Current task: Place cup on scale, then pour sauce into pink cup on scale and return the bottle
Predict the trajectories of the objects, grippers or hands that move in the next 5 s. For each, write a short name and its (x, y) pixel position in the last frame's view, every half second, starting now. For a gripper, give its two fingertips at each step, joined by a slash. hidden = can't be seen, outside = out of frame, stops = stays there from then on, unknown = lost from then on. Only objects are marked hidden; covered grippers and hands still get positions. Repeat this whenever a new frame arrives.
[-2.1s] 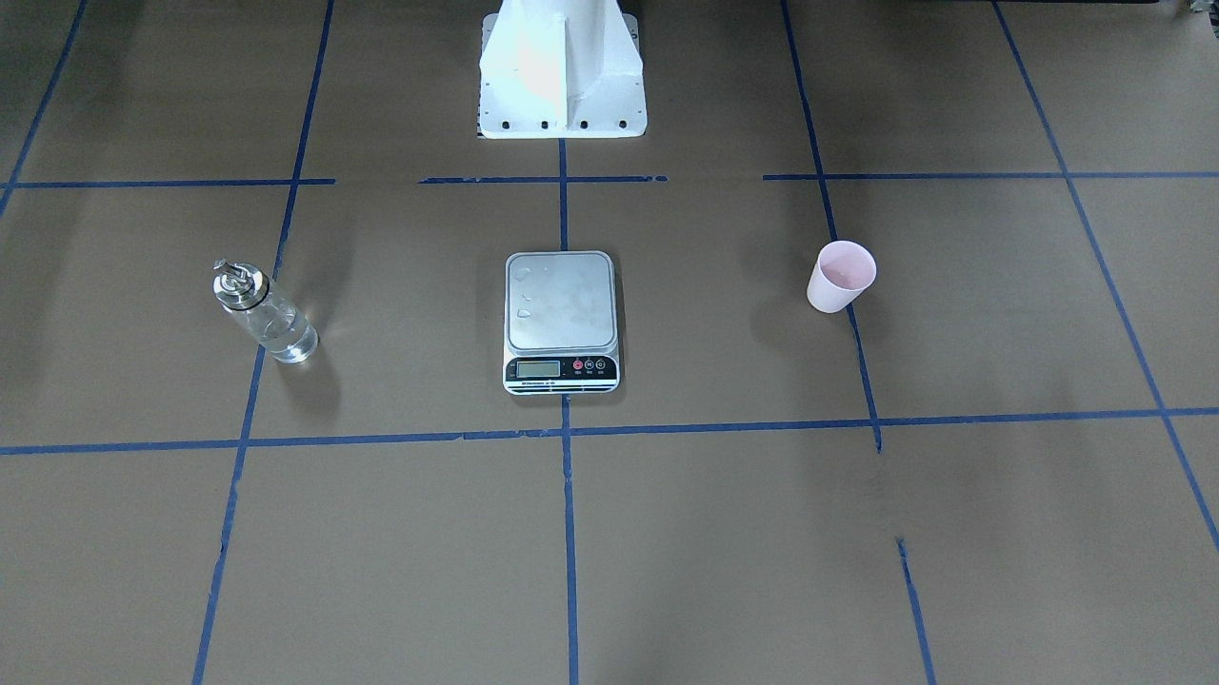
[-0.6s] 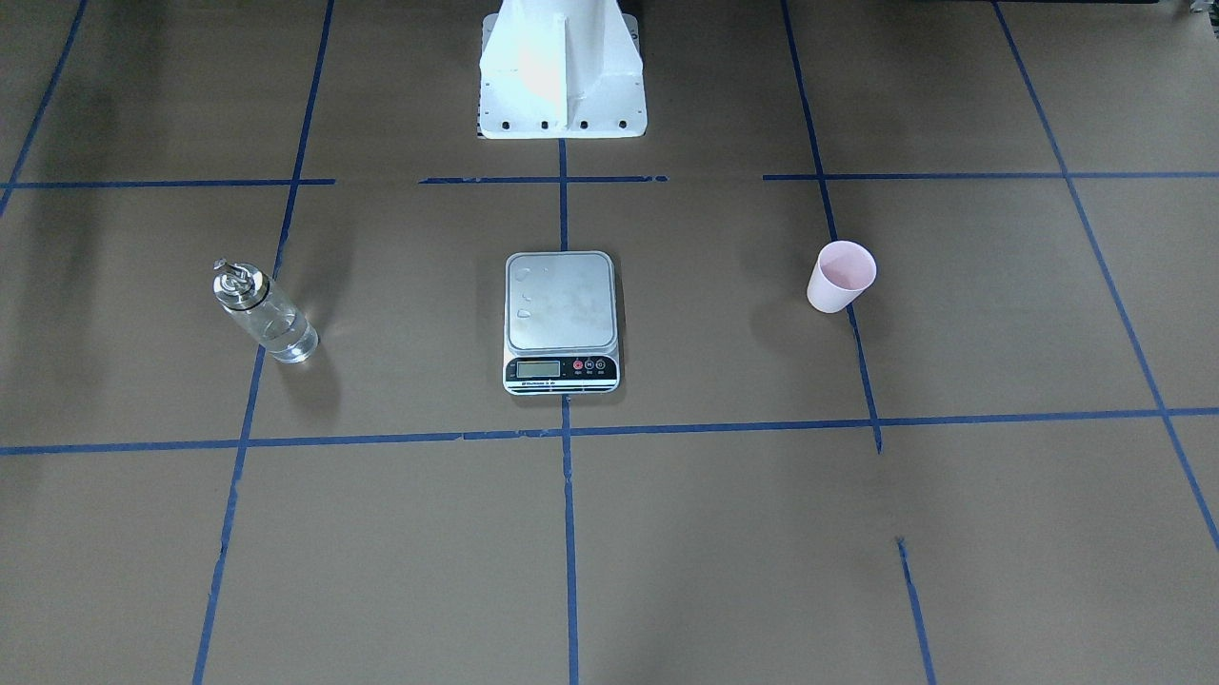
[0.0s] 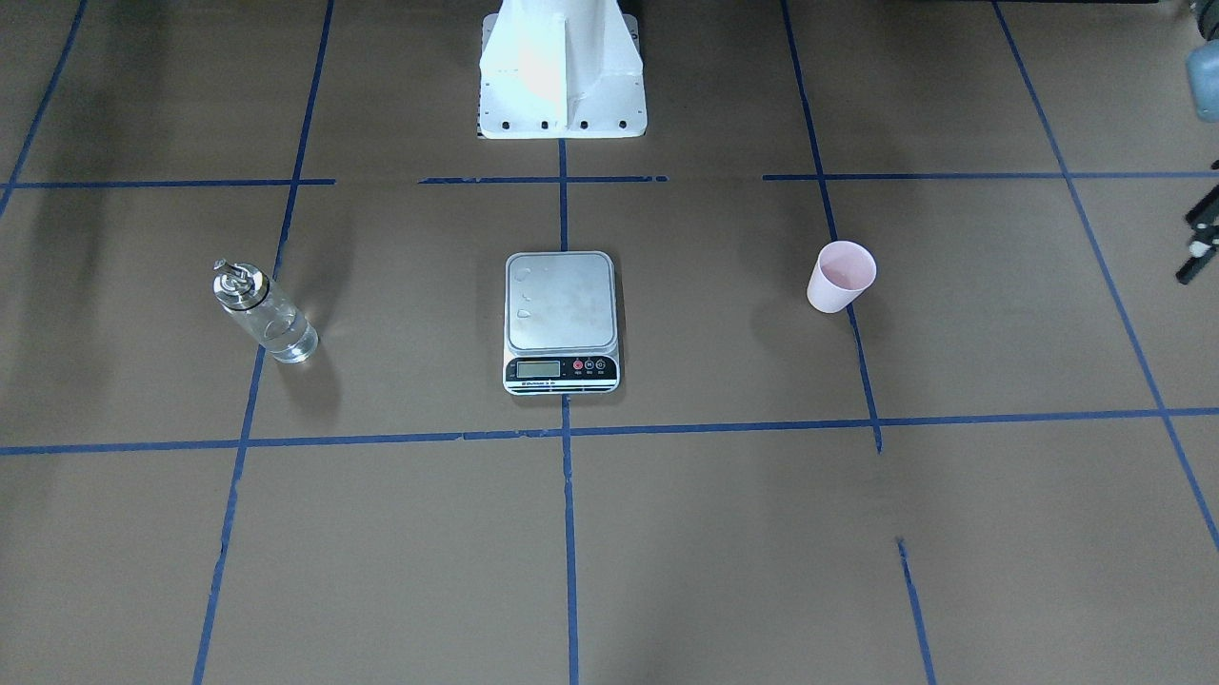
pink cup: (840, 276) (840, 276) (840, 276) (839, 275) (835, 273) (830, 270) (805, 268) (695, 265) (585, 262) (555, 264) (557, 274)
robot's left gripper: outside/(1177, 291) (1057, 298)/(987, 267) (960, 281)/(918, 273) (912, 281)/(875, 278) (889, 276)/(854, 273) (872, 275)/(863, 275) (844, 268)/(842, 268) (709, 261)/(707, 261) (585, 256)/(583, 256) (580, 261)/(579, 261) (585, 270)/(584, 270)

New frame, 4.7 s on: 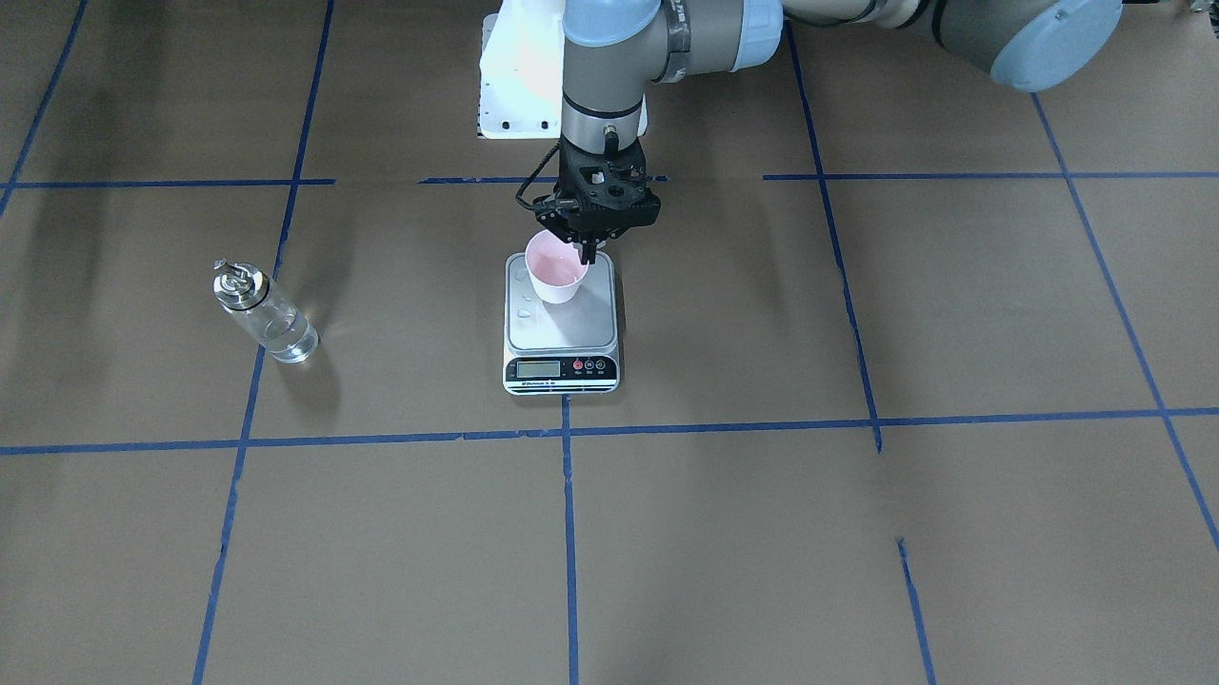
robot's left gripper: (583, 263)/(581, 263) (586, 277)/(584, 278) (590, 283)/(580, 284) (613, 277)/(563, 278) (767, 260)/(691, 243) (1023, 281)/(934, 264) outside/(1150, 278) outside outside stops
robot's right gripper: outside outside outside outside outside (81, 248)/(5, 274) (195, 192)/(125, 215) (285, 164)/(209, 175) (326, 175)/(252, 185) (315, 242)/(247, 251) (305, 270)/(238, 277)

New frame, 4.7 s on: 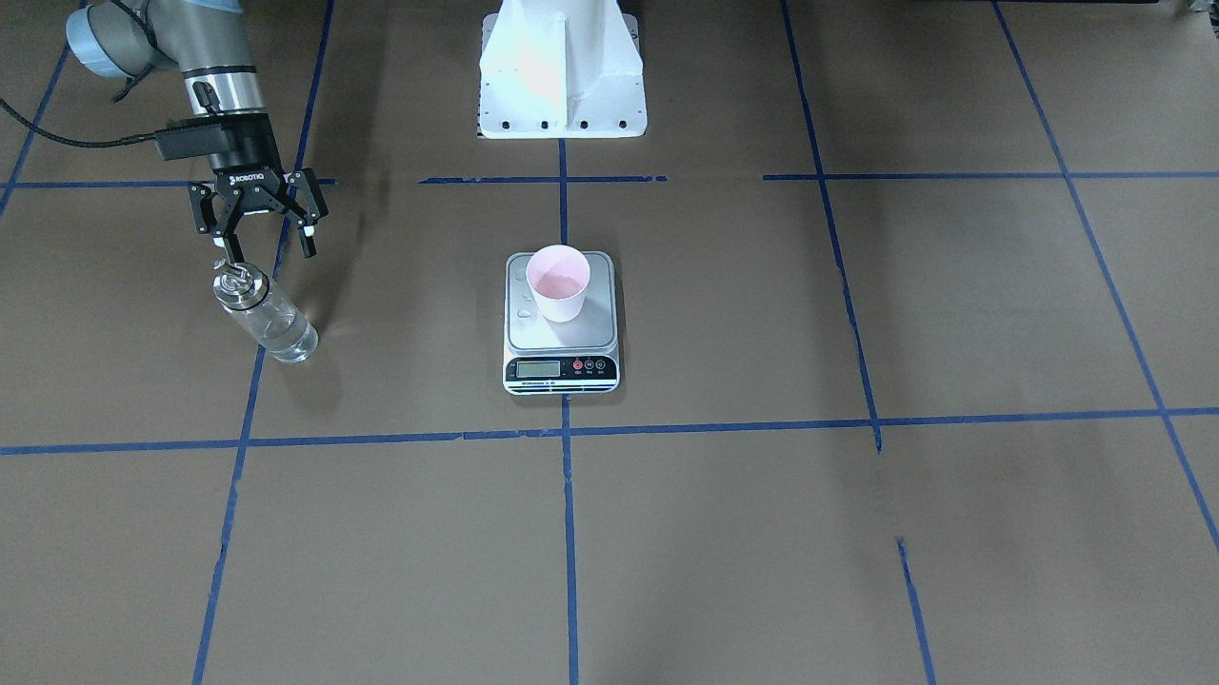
clear glass bottle with metal spout: (267, 314) (267, 314) (267, 314) (267, 314) (267, 314) (267, 314) (268, 311) (272, 304) (273, 297) (278, 292) (328, 296)
robot's right gripper: (309, 258)/(242, 266) (311, 280)/(245, 286) (317, 291)/(248, 297) (309, 300)/(239, 304) (306, 309)/(233, 313) (302, 320)/(228, 323) (305, 334)/(231, 337) (302, 338)/(240, 341) (307, 321)/(252, 326) (307, 322)/(250, 327) (358, 326)/(296, 332)

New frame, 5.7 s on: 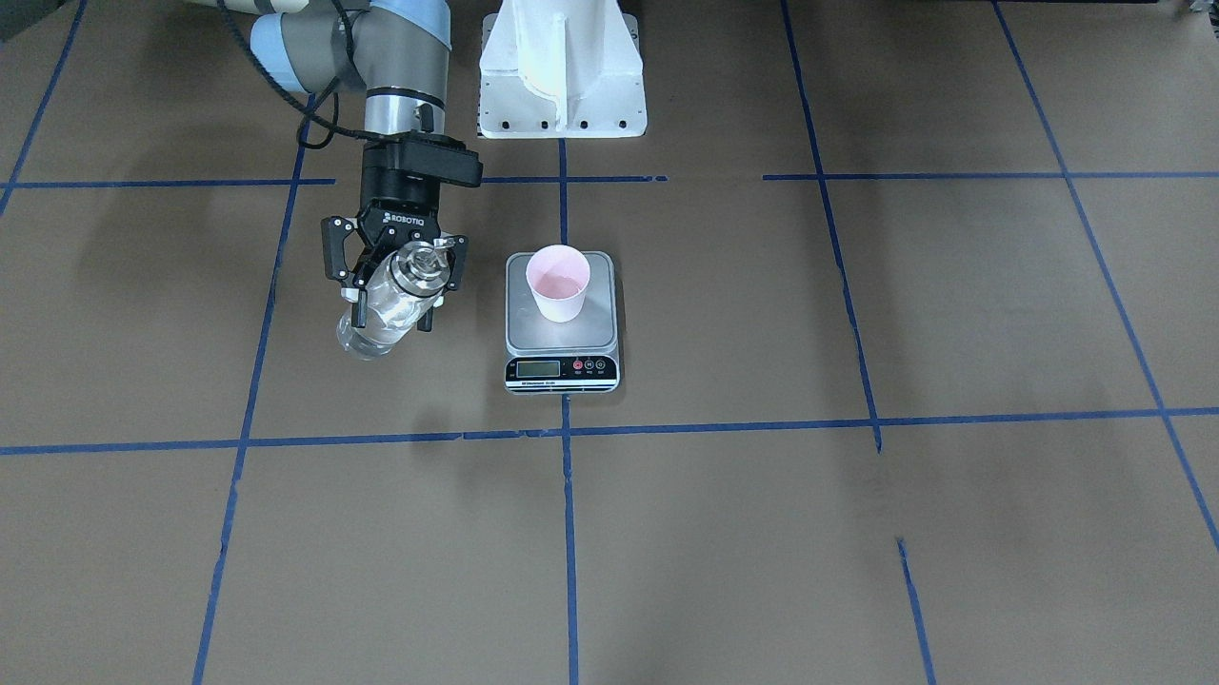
clear glass bottle with metal spout: (394, 301) (405, 290) (403, 291) (407, 286) (414, 281) (416, 280) (417, 280) (417, 279) (421, 275) (429, 269) (441, 247)
robot's right gripper: (417, 335)/(359, 332) (421, 323)/(378, 310) (405, 326)/(386, 305) (406, 322)/(401, 297) (410, 317)/(411, 290) (411, 316)/(412, 289) (411, 315)/(412, 288) (411, 315)/(412, 288) (417, 312)/(413, 285) (438, 305)/(419, 282) (462, 282)/(422, 266)

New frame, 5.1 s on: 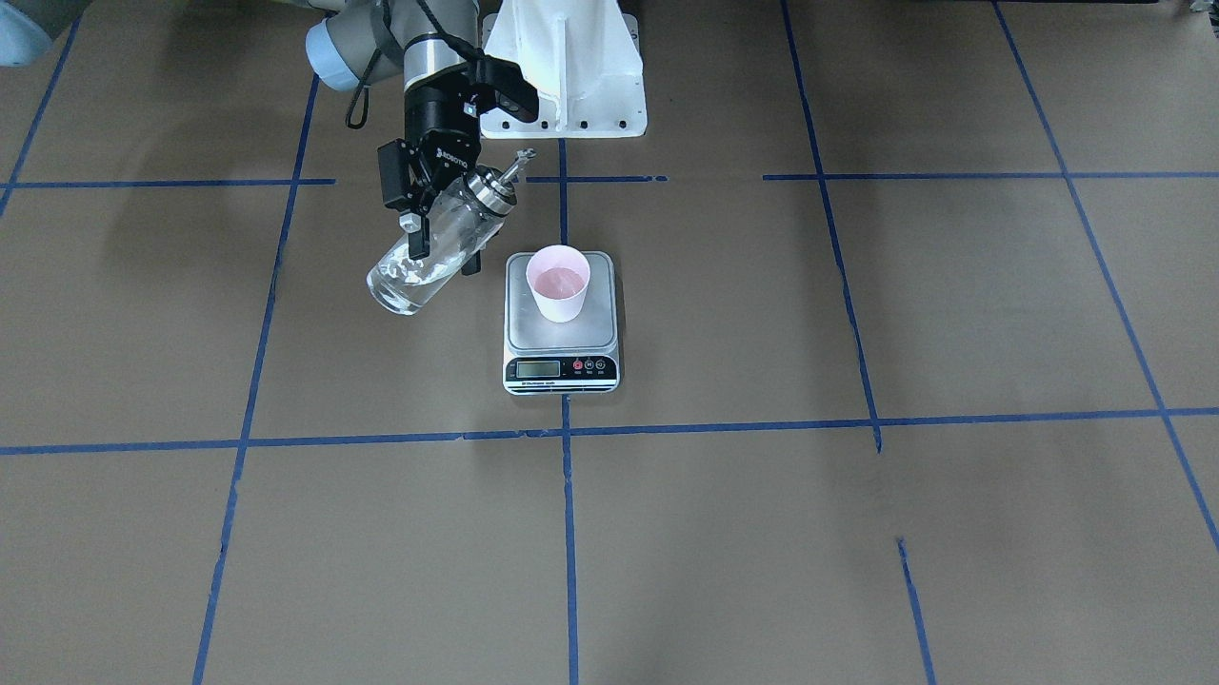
clear glass bottle with metal spout: (444, 242) (393, 251) (342, 260) (292, 270) (276, 278) (263, 285) (269, 284) (269, 286) (271, 288) stops
robot's right gripper: (466, 276)/(420, 262) (464, 270)/(405, 274) (371, 285)/(313, 290) (321, 302)/(265, 302) (281, 323)/(229, 318) (289, 318)/(237, 314) (295, 315)/(244, 311) (294, 317)/(242, 313) (293, 318)/(242, 313) (293, 317)/(242, 313) (301, 314)/(234, 308)

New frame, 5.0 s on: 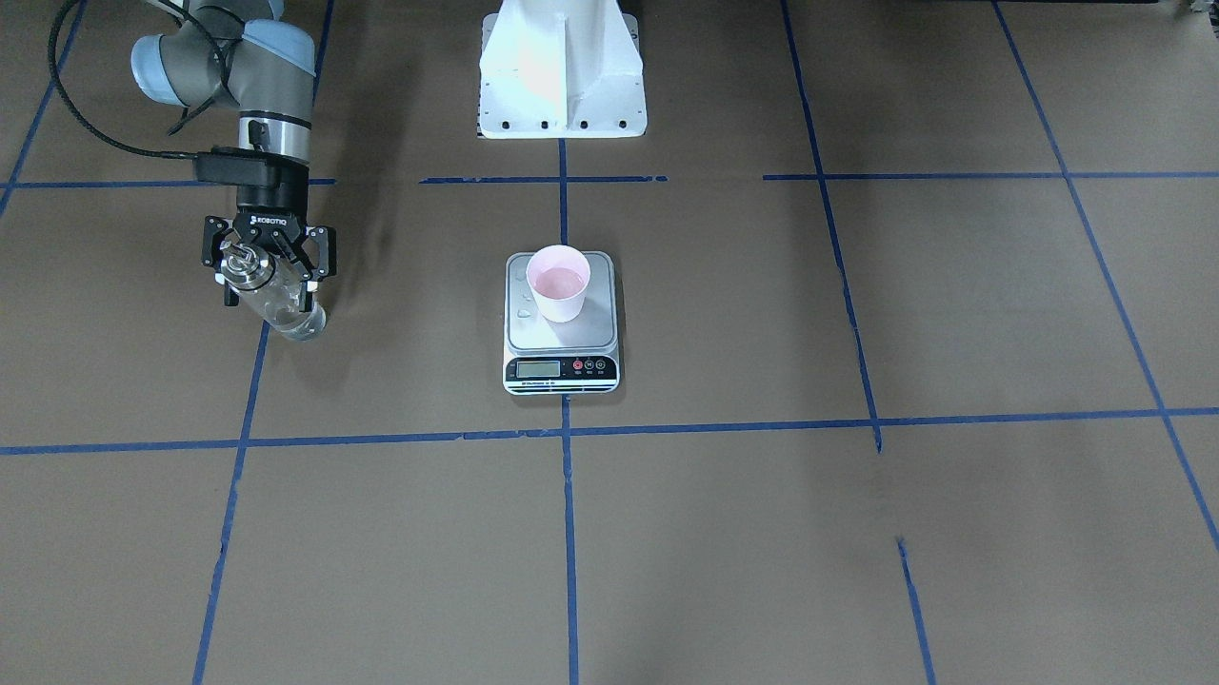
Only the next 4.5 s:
robot's right gripper: (301, 314)/(234, 308) (311, 308)/(240, 303) (349, 278)/(282, 277) (317, 251)/(247, 251) (222, 252)/(148, 256) (51, 289)/outside outside outside outside outside

